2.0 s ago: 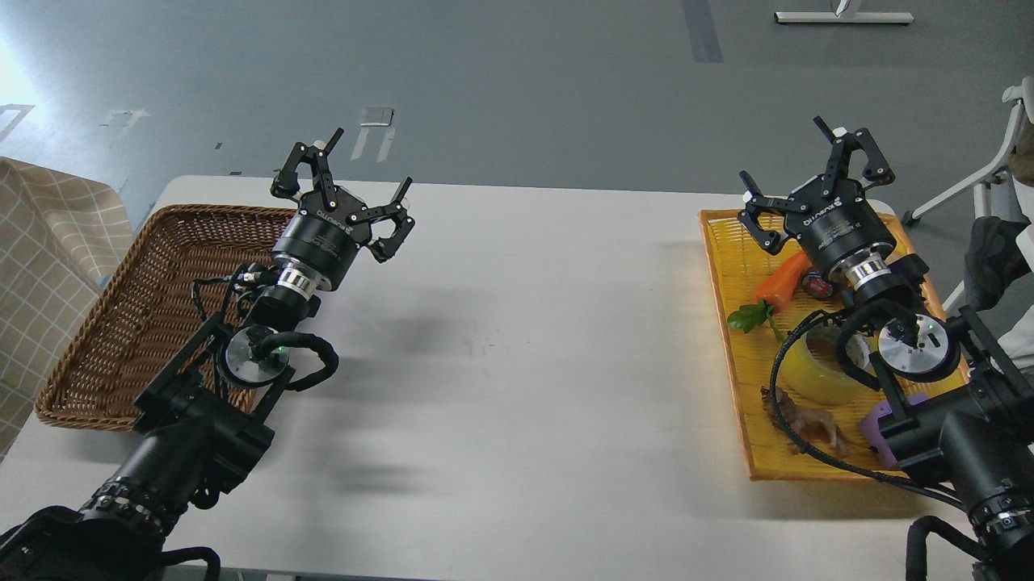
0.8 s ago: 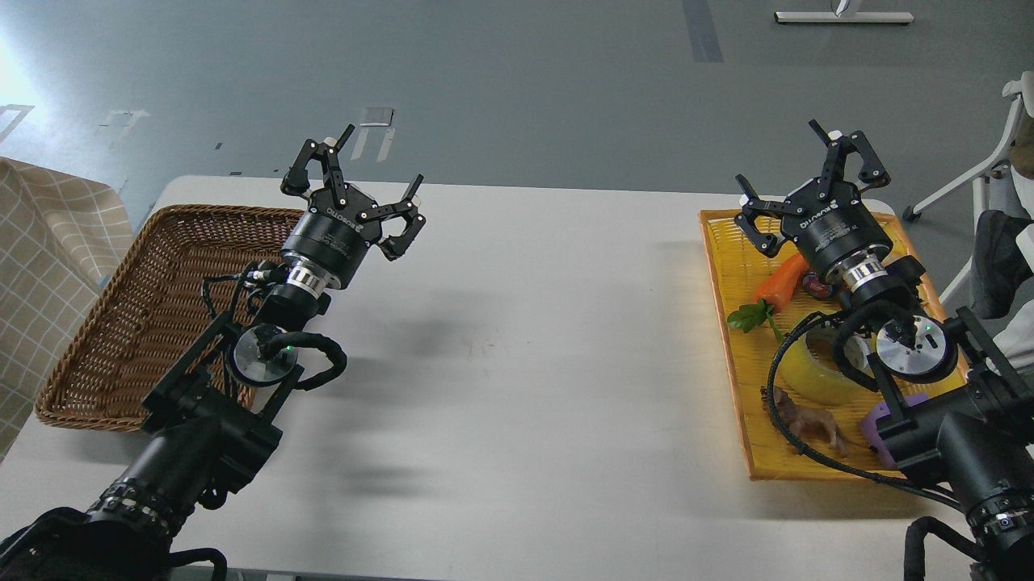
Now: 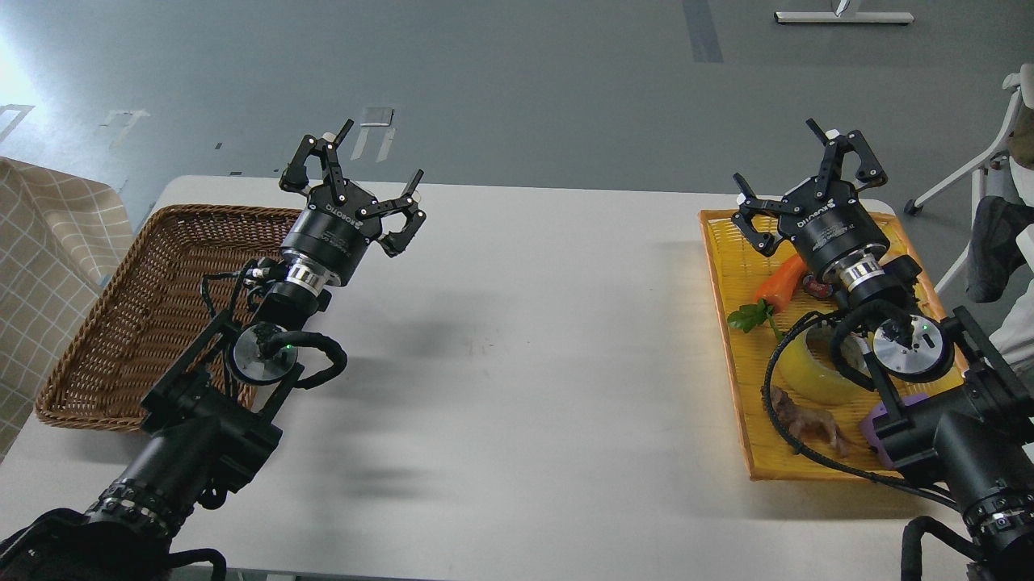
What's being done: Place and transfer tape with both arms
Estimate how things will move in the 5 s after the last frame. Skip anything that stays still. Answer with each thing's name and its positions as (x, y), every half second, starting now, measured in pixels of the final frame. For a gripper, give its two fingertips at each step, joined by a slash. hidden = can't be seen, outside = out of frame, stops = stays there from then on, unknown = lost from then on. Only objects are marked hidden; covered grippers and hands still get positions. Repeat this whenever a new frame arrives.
robot's right gripper: (809, 125)/(741, 173) (808, 128)/(741, 176) (812, 122)/(744, 172) (785, 125)/(731, 185) (795, 118)/(774, 188) (831, 154)/(842, 214) (870, 147)/(884, 207) (863, 156)/(882, 212) (860, 196)/(895, 242) (871, 249)/(932, 266) (844, 306)/(908, 307)

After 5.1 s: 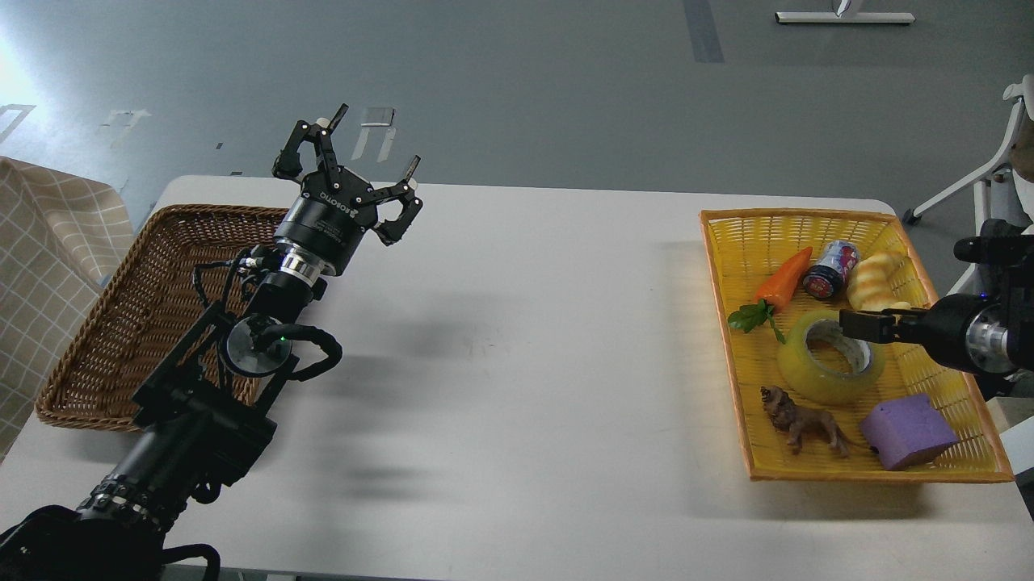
yellow tape roll: (832, 357) (832, 357) (829, 357) (822, 350) (818, 286) (724, 227) (619, 233) (569, 273) (553, 300) (553, 313) (551, 322)
robot's right gripper: (841, 312)/(905, 312) (848, 339)/(899, 337) (853, 350)/(880, 349) (852, 346)/(852, 346) (861, 285)/(861, 285) (754, 195)/(754, 195) (599, 222)/(599, 222) (551, 281)/(551, 281) (581, 287)/(581, 287) (577, 294)/(577, 294) (578, 308)/(581, 306)

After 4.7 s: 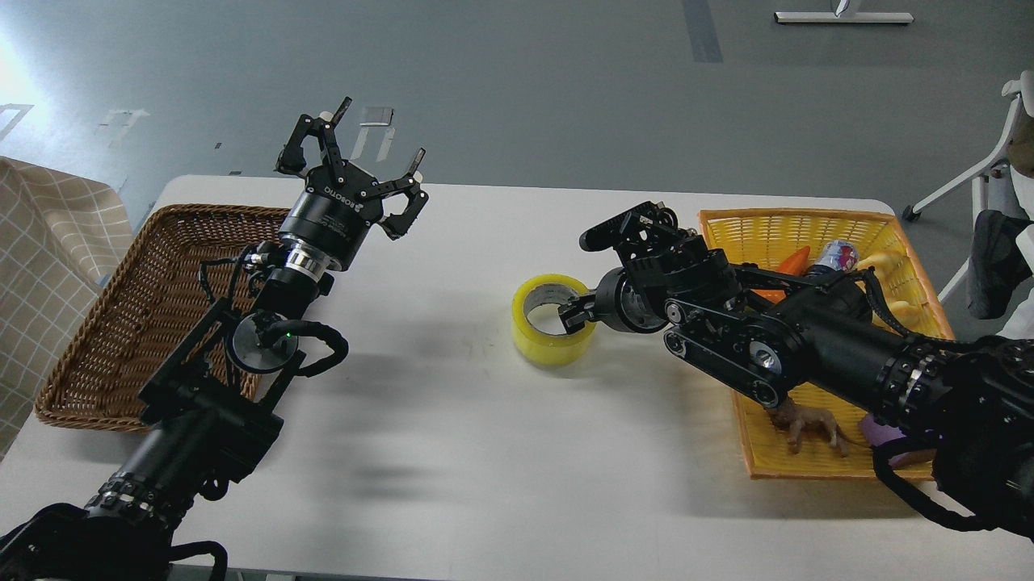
yellow tape roll: (553, 320) (549, 325) (546, 331) (541, 336) stops
robot's left gripper: (346, 104)/(414, 149) (347, 103)/(414, 148) (347, 104)/(415, 149) (349, 105)/(416, 150) (351, 106)/(418, 152) (348, 106)/(415, 152) (350, 105)/(416, 152) (349, 87)/(417, 136) (343, 79)/(408, 135) (387, 58)/(430, 128) (441, 104)/(453, 166)
robot's right gripper: (579, 303)/(579, 303) (576, 309)/(582, 306) (565, 313)/(590, 301) (507, 318)/(556, 291) (554, 247)/(610, 225) (706, 69)/(755, 94) outside/(865, 65) outside/(844, 62) (909, 22)/(811, 75) (901, 37)/(806, 88) (894, 72)/(803, 119)

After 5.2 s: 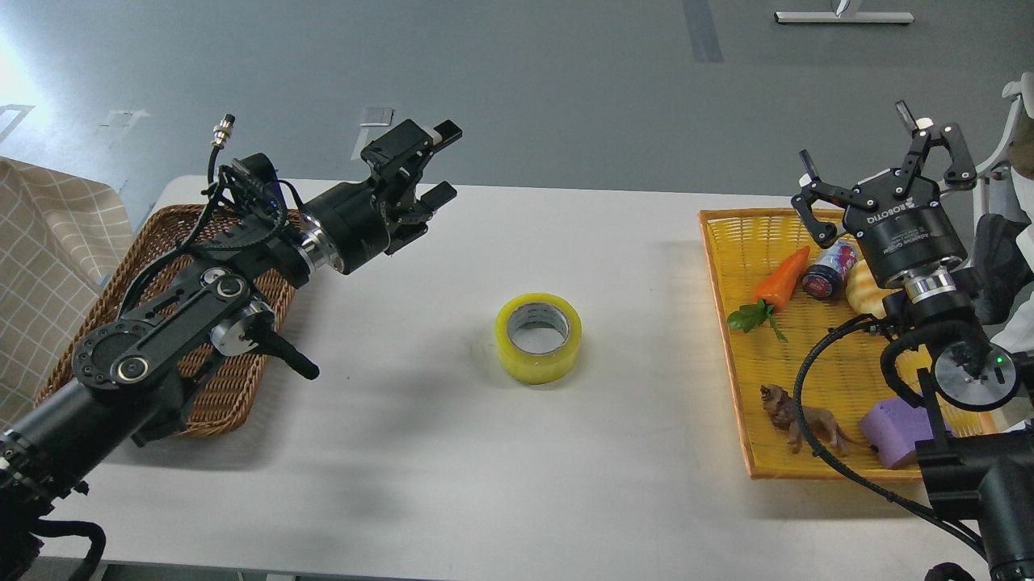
yellow tape roll: (538, 337) (538, 337) (538, 337) (538, 337) (538, 337) (538, 337) (539, 337) (545, 337) (513, 293) (407, 234) (301, 203)
robot's left gripper: (451, 125)/(449, 182) (516, 197)/(471, 207) (517, 282)/(468, 257) (520, 291)/(470, 263) (544, 308)/(495, 279) (545, 315)/(496, 286) (542, 323)/(507, 301) (525, 314)/(525, 314) (530, 248)/(530, 248) (397, 159)/(397, 159) (276, 178)/(276, 178)
robot's right gripper: (897, 105)/(809, 149) (901, 138)/(815, 177) (899, 152)/(813, 189) (888, 157)/(804, 194) (885, 160)/(802, 197) (885, 166)/(802, 202) (885, 173)/(802, 209) (884, 175)/(802, 211) (885, 174)/(803, 209) (871, 176)/(790, 210) (867, 176)/(786, 211)

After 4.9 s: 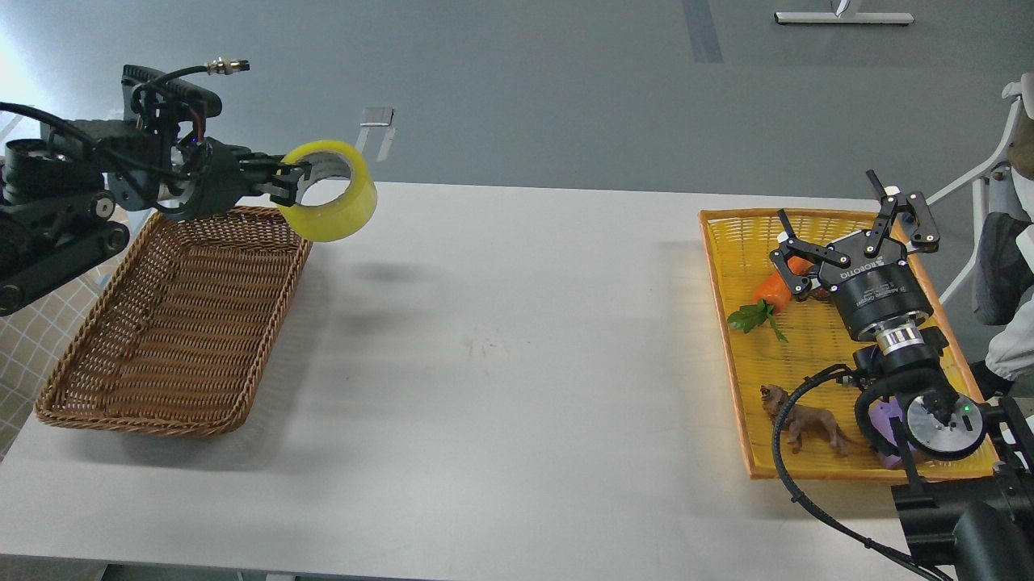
yellow tape roll: (326, 190) (231, 239) (192, 277) (172, 297) (180, 298) (190, 298) (194, 304) (196, 305) (196, 305) (196, 305) hidden
robot's left gripper: (303, 167)/(303, 167) (210, 213)/(210, 213) (163, 258)/(163, 258) (148, 278)/(148, 278) (153, 279)/(153, 279) (185, 285)/(134, 272) (192, 261)/(129, 247) (224, 76)/(172, 92) outside/(317, 24) outside/(409, 17) outside/(394, 56)
robot's right gripper: (867, 176)/(787, 210) (865, 177)/(785, 211) (865, 178)/(785, 213) (864, 180)/(784, 214) (864, 180)/(785, 214) (865, 179)/(785, 213) (866, 178)/(786, 213) (872, 155)/(790, 192) (934, 71)/(841, 120) (914, 22)/(827, 81) (852, 24)/(771, 81)

